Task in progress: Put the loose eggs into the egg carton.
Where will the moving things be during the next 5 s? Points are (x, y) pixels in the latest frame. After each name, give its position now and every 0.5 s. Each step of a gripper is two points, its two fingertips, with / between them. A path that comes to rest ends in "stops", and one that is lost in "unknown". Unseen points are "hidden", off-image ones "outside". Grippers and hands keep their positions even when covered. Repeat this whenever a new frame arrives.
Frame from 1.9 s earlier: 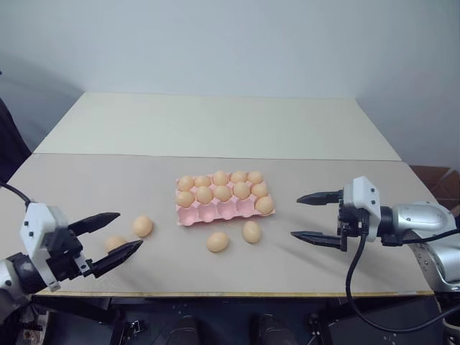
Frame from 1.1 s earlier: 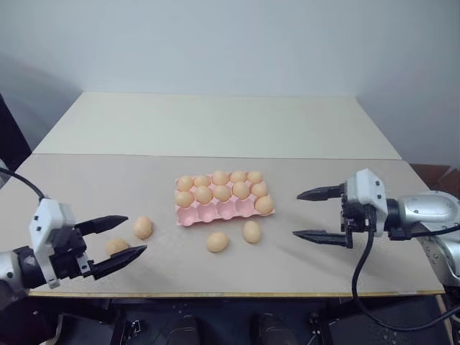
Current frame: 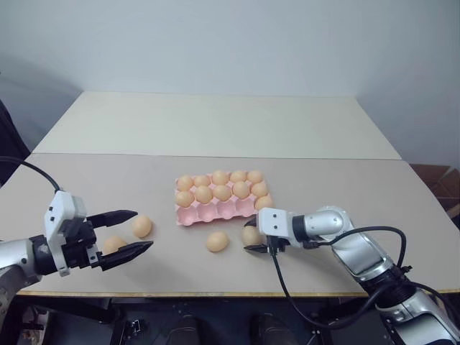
brown egg: (252, 236) (246, 212) (245, 205) stops
brown egg: (217, 241) (217, 241) (217, 241) (217, 241) (217, 241) (217, 241) (215, 243) (211, 217) (214, 201) (221, 203) (223, 208)
left gripper: (138, 213)/(154, 242) (139, 212)/(155, 241) (133, 207)/(150, 236) (119, 204)/(138, 234) (118, 207)/(134, 238) (124, 209)/(139, 240) (129, 213)/(144, 244) (132, 213)/(147, 243) (132, 214)/(148, 244) (132, 213)/(147, 243) (119, 214)/(135, 243)
right gripper: (244, 225)/(244, 248) (240, 197)/(235, 224) (253, 183)/(247, 215) (282, 191)/(278, 227) (274, 196)/(272, 233) (225, 221)/(227, 257) (208, 232)/(209, 254) (205, 206)/(203, 224) (209, 190)/(204, 208) (220, 185)/(213, 210) (270, 189)/(265, 220)

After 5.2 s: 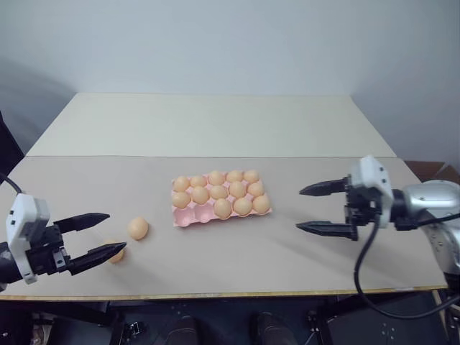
brown egg: (113, 251) (114, 249) (114, 250) (117, 248) (117, 248) (105, 246) (154, 223) (198, 213) (206, 211) stops
left gripper: (110, 216)/(126, 244) (114, 220)/(132, 248) (106, 225)/(129, 248) (105, 237)/(130, 251) (110, 248)/(130, 255) (99, 245)/(118, 254) (148, 213)/(165, 229) (192, 193)/(208, 215) (145, 193)/(164, 219) (112, 205)/(134, 230) (110, 215)/(134, 238)
right gripper: (299, 193)/(295, 225) (306, 200)/(305, 235) (303, 193)/(302, 229) (299, 196)/(299, 233) (299, 198)/(299, 235) (301, 200)/(300, 236) (301, 198)/(298, 235) (301, 197)/(297, 234) (303, 191)/(298, 228) (305, 189)/(300, 224) (305, 189)/(301, 224)

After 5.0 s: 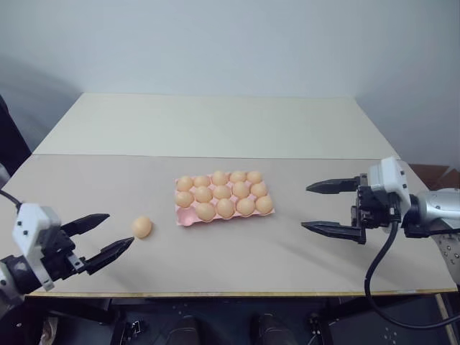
brown egg: (142, 227) (142, 226) (142, 215) (148, 199) (152, 186) (158, 177) (163, 170) (166, 168) (165, 170) stops
left gripper: (110, 215)/(134, 238) (132, 220)/(156, 228) (138, 229)/(147, 231) (125, 231)/(143, 236) (116, 230)/(143, 239) (118, 222)/(146, 232) (119, 209)/(147, 220) (127, 183)/(155, 193) (142, 164)/(168, 171) (159, 157)/(182, 161) (167, 158)/(187, 162)
right gripper: (305, 189)/(301, 224) (304, 192)/(299, 227) (304, 194)/(299, 229) (304, 194)/(299, 229) (303, 193)/(298, 229) (303, 193)/(298, 229) (303, 192)/(298, 228) (302, 191)/(297, 227) (302, 190)/(296, 227) (300, 191)/(295, 228) (301, 193)/(294, 230)

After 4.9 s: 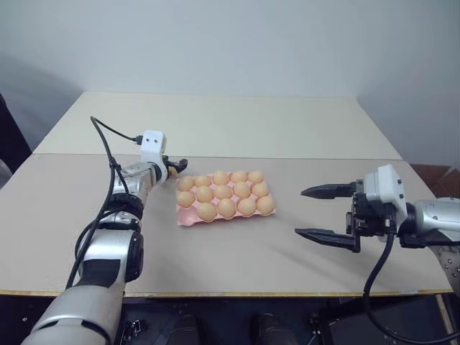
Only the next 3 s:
brown egg: (169, 170) (167, 171) (162, 169) (157, 167) (166, 190) (176, 204) (186, 215)
left gripper: (167, 157)/(188, 160) (164, 165)/(183, 169) (156, 165)/(174, 169) (151, 162)/(170, 171) (157, 181)/(172, 200) (151, 188)/(166, 212) (135, 200)/(152, 226)

